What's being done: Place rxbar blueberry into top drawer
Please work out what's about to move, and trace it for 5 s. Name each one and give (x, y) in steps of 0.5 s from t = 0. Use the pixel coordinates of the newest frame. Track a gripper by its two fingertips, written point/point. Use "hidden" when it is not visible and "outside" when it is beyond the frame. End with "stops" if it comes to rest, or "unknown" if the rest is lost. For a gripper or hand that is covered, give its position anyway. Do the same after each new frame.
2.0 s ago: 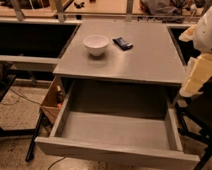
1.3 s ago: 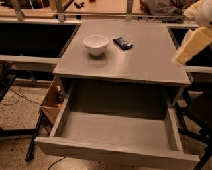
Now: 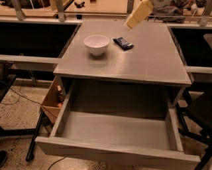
robot gripper: (127, 29)/(126, 26) (119, 31)/(118, 28) (111, 34)/(110, 31) (112, 36)/(111, 33) (113, 42)/(112, 39) (115, 46)/(114, 41) (115, 50)/(117, 43) (113, 53)/(119, 42) (116, 52)/(120, 42) (119, 50)/(122, 41) (123, 47)/(124, 41)

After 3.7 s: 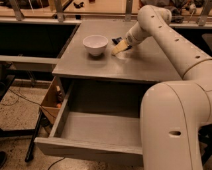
dark blue rxbar blueberry: (123, 44) (123, 43) (123, 42) (123, 42) (125, 41) (132, 32) (136, 26) (139, 23) (139, 26) (139, 41) (139, 57)
robot gripper: (113, 54)/(119, 42) (117, 51)/(121, 41) (121, 49)/(123, 41) (123, 47)/(124, 41) (127, 41)/(126, 39) (135, 34)/(134, 30) (140, 28)/(139, 25) (144, 26)/(143, 22) (147, 27)/(145, 24) (148, 42)/(145, 38) (148, 56)/(145, 53)

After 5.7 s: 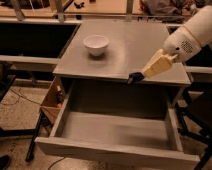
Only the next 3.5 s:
dark blue rxbar blueberry: (136, 77) (132, 87) (128, 93) (126, 96) (127, 96) (127, 103) (124, 125) (124, 125)
robot gripper: (145, 76)/(142, 73) (140, 85)/(137, 82) (135, 91)/(133, 88) (133, 94)/(130, 91) (133, 92)/(131, 89) (135, 91)/(132, 88) (138, 91)/(135, 88) (139, 88)/(136, 85)

